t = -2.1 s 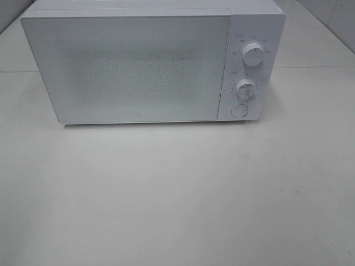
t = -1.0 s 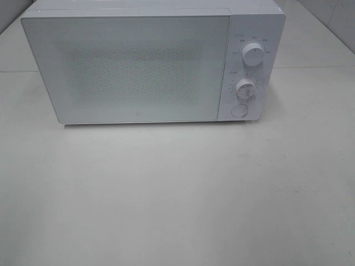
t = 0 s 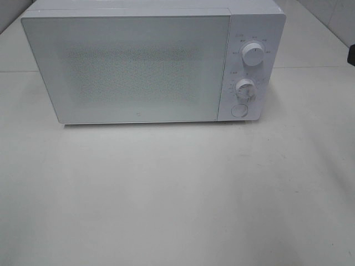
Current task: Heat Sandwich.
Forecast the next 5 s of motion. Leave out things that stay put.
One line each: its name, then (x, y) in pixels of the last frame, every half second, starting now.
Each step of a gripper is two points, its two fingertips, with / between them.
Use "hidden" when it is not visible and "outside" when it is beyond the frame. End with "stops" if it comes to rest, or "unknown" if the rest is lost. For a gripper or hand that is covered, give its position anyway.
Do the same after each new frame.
black robot gripper: outside (327, 40)/(331, 40) (305, 57)/(308, 57) (271, 84)/(275, 84) (245, 110)/(248, 110) (242, 116)/(245, 116) (251, 114)/(254, 116) (261, 115)/(262, 118) (260, 117)/(260, 120) (257, 115)/(257, 118) (253, 113)/(253, 116)

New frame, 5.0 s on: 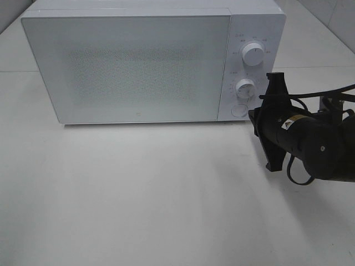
white microwave door: (131, 70) (131, 70) (131, 70) (130, 74) (123, 93) (89, 116) (81, 122) (79, 124) stops
black robot gripper: (253, 113)/(253, 116) (242, 111)/(242, 114) (240, 110)/(240, 113) (238, 109)/(238, 112) (236, 109)/(236, 112) (237, 109)/(237, 112) (239, 111)/(239, 114) (241, 113)/(241, 116) (243, 115)/(244, 117) (248, 114)/(250, 116) (253, 114)/(255, 115)

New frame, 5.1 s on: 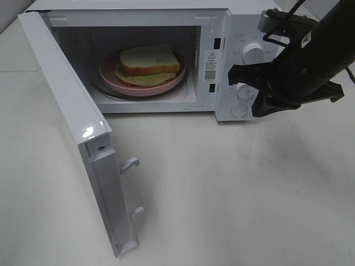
black robot gripper: (254, 114)/(256, 115) (259, 116)/(263, 114) (260, 128)/(266, 119) (260, 142)/(269, 126) (253, 145)/(263, 122) (229, 132)/(237, 106) (196, 115)/(203, 91) (172, 102)/(178, 81) (161, 97)/(165, 79) (155, 94)/(158, 79) (156, 89)/(157, 84)

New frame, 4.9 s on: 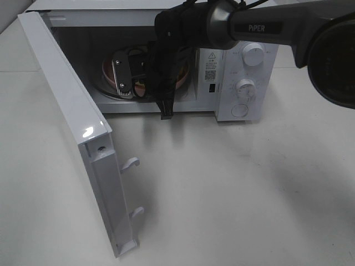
pink plate with sandwich: (145, 70) (146, 71) (144, 76) (145, 76) (145, 77) (148, 82) (165, 90) (185, 99) (207, 109) (249, 120) (307, 123)
black robot gripper: (156, 89)/(156, 84) (156, 89)/(157, 85) (158, 94)/(158, 90) (162, 95)/(163, 90) (170, 95)/(170, 91) (181, 98)/(182, 93) (204, 105)/(205, 100) (229, 113)/(230, 108) (258, 123)/(260, 117) (306, 134)/(308, 129) (354, 139)/(354, 133)

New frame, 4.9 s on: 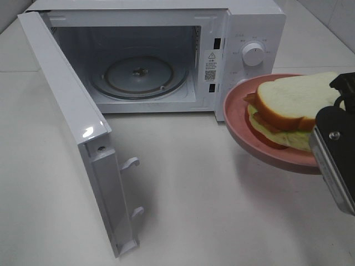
pink plate with sandwich: (300, 122) (339, 125) (354, 133) (354, 141) (354, 149) (354, 158) (354, 165) stops
black robot gripper: (354, 139)/(354, 133) outside outside (354, 161)/(354, 156) (350, 162)/(352, 158) (343, 167)/(346, 162) (337, 174)/(340, 170) (333, 178)/(339, 172) (330, 180)/(340, 171) (327, 181)/(341, 169) (329, 175)/(345, 163)

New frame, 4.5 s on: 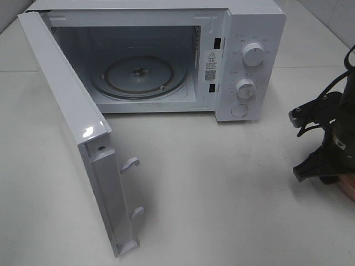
black robot gripper: (327, 181)/(341, 169) (329, 175)/(345, 163) (331, 170)/(349, 158) outside outside outside outside outside outside outside outside

